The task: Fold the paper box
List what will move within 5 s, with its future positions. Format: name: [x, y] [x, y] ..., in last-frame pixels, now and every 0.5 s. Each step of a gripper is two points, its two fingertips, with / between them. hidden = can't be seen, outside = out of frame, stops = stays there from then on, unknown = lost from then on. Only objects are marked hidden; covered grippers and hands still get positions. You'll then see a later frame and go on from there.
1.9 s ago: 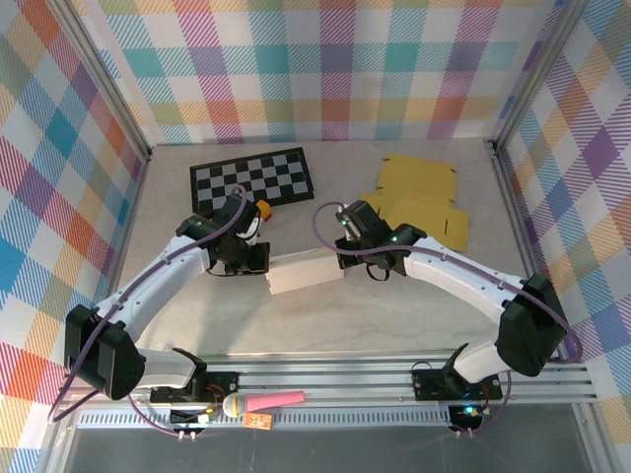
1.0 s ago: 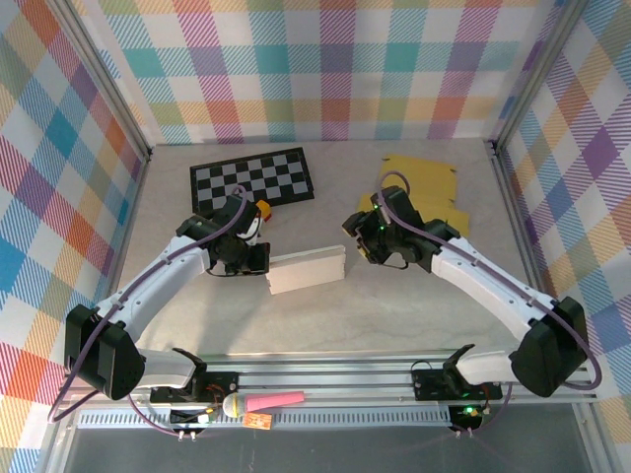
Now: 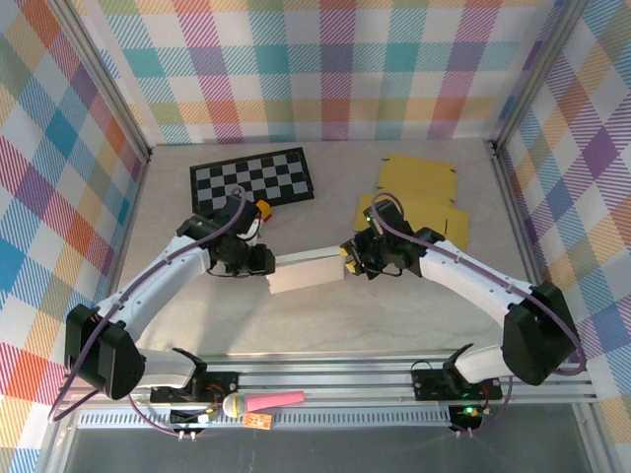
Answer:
white folded paper box: [306, 270] [306, 270] [306, 270] [306, 270] [306, 271] [306, 271] [309, 274] [295, 269] [245, 270] [234, 278] [223, 287]
robot's left gripper: [260, 271]/[270, 270] [253, 260]/[263, 255] [260, 267]/[266, 263] [262, 268]/[265, 266] [264, 267]/[264, 267] [265, 268]/[265, 268] [268, 273]/[268, 273] [249, 281]/[265, 276] [221, 253]/[236, 247] [216, 256]/[231, 250] [226, 255]/[241, 249]
robot's right gripper: [342, 254]/[347, 263] [342, 254]/[347, 264] [342, 254]/[347, 264] [342, 255]/[347, 264] [342, 253]/[348, 264] [340, 236]/[350, 260] [332, 250]/[341, 272] [319, 248]/[324, 260] [266, 247]/[271, 255] [241, 257]/[253, 268] [271, 260]/[293, 267]

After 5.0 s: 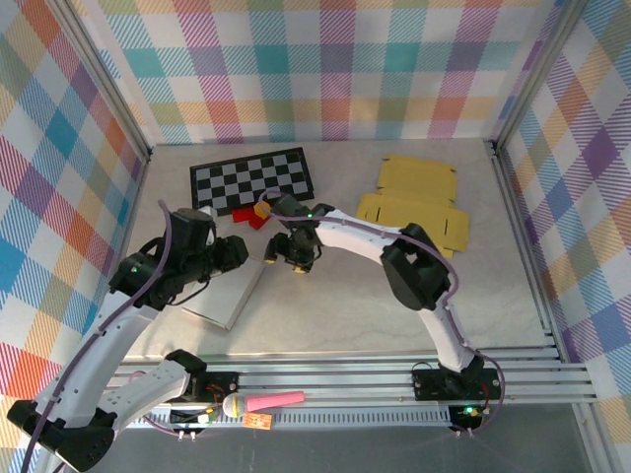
yellow and white cardboard box blank: [414, 203] [406, 206] [398, 210] [371, 248] [371, 248] [372, 247] [372, 242] [370, 228] [368, 221] [365, 219] [370, 213]
robot's left gripper: [227, 254]/[242, 249] [287, 254]/[297, 249] [313, 256]/[321, 248] [300, 278]/[308, 267] [307, 271]/[312, 263] [308, 267]/[311, 260] [311, 261]/[311, 261] [312, 244]/[312, 244] [313, 237]/[313, 236] [310, 232]/[310, 232] [314, 235]/[314, 235]
robot's right gripper: [272, 260]/[294, 267] [396, 198]/[411, 212] [392, 222]/[405, 236] [364, 252]/[378, 266] [368, 245]/[382, 261] [372, 241]/[384, 259] [372, 240]/[384, 258] [368, 265]/[379, 288] [349, 258]/[358, 288] [352, 244]/[356, 264] [364, 241]/[364, 245]

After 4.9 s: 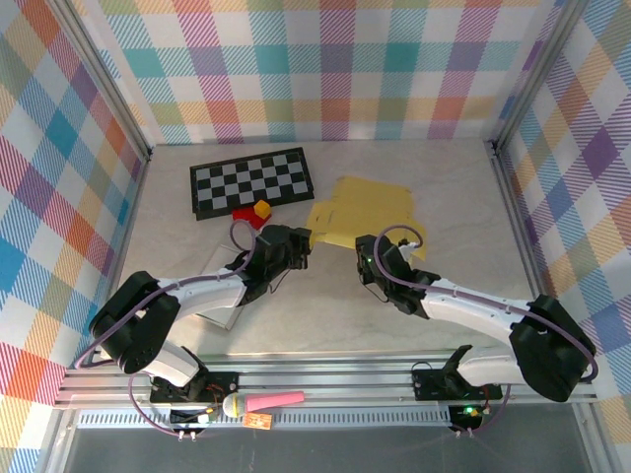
yellow and white cardboard box blank: [367, 216] [382, 204] [386, 226] [385, 245] [376, 251] [373, 252] [371, 251] stops
robot's left gripper: [312, 234]/[312, 234] [312, 242]/[314, 224] [275, 224]/[288, 209] [288, 232]/[306, 228] [294, 243]/[318, 246] [307, 245]/[319, 249] [313, 247]/[313, 247] stops
robot's right gripper: [360, 240]/[361, 248] [375, 215]/[375, 216] [395, 182]/[396, 183] [371, 195]/[371, 196] [361, 199]/[362, 200] [361, 205]/[361, 205] [358, 198]/[363, 211] [354, 196]/[357, 204] [356, 193]/[358, 198] stops

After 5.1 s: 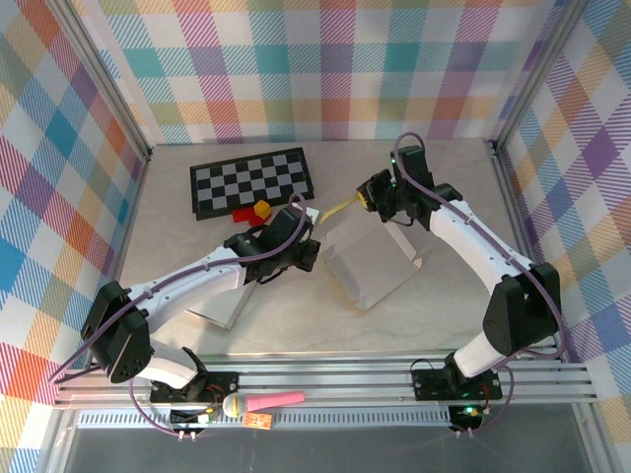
yellow and white cardboard box blank: [372, 246] [366, 259] [366, 269] [367, 272] [365, 270] [363, 265] [360, 255] [358, 254] [358, 254] [357, 252] [357, 248]
robot's left gripper: [312, 248]/[312, 248] [287, 236]/[308, 241] [271, 241]/[285, 236] [297, 234]/[310, 226] [311, 234]/[324, 225] [316, 234]/[328, 225] [272, 229]/[283, 226] [286, 253]/[295, 254] [296, 256]/[307, 260] [303, 258]/[313, 262] [307, 254]/[313, 257]
robot's right gripper: [359, 193]/[360, 196] [358, 213]/[358, 214] [350, 217]/[350, 218] [349, 218]/[349, 219] [349, 217]/[349, 218] [349, 215]/[349, 216] [348, 207]/[348, 207] [342, 211]/[342, 212] [341, 211]/[341, 211] stops

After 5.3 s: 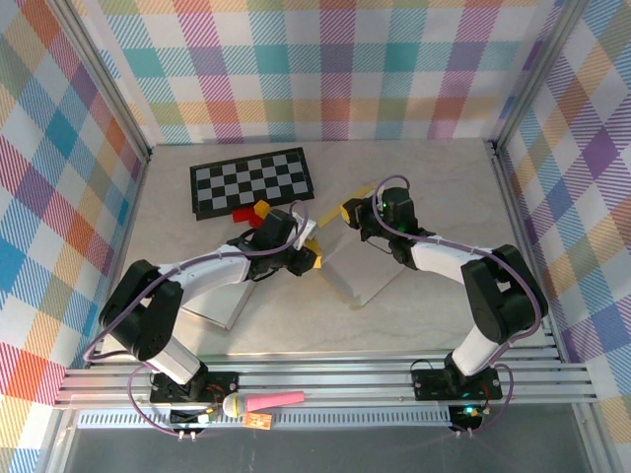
robot's left gripper: [307, 255]/[313, 258] [310, 252]/[317, 255] [310, 250]/[318, 253] [311, 250]/[318, 252] [311, 247]/[317, 248] [312, 244]/[312, 244] [306, 235]/[306, 235] [301, 221]/[301, 221] [309, 225]/[309, 225] stops
robot's right gripper: [341, 207]/[341, 207] [342, 208]/[342, 208] [340, 208]/[340, 209] [341, 211]/[341, 211] [340, 210]/[340, 210] [341, 209]/[341, 209] [355, 191]/[365, 215] [402, 178]/[414, 199] [399, 184]/[410, 207] [396, 178]/[411, 202] [390, 181]/[408, 205]

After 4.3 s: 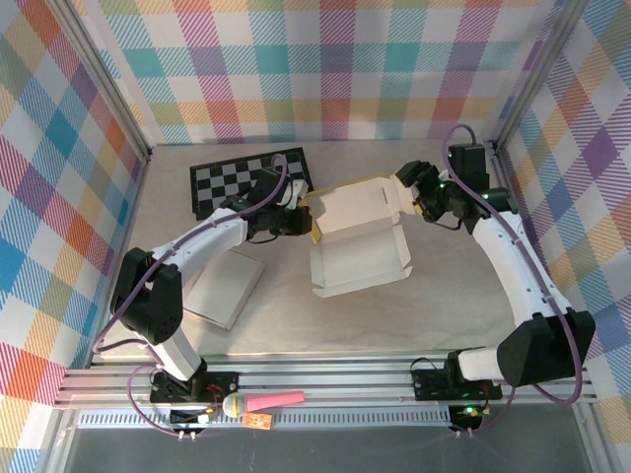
yellow and white cardboard box blank: [358, 234] [359, 238] [361, 242] [360, 236] [360, 229] [359, 214] [358, 204] [357, 206] [354, 209] [353, 213] [353, 214]
robot's right gripper: [400, 178]/[414, 201] [390, 182]/[407, 205] [392, 181]/[410, 204] [392, 189]/[407, 207] [379, 177]/[398, 193] [428, 131]/[431, 142] [395, 151]/[396, 160] [389, 162]/[391, 169] [378, 169]/[384, 173] [371, 179]/[383, 179] [373, 183]/[379, 181]

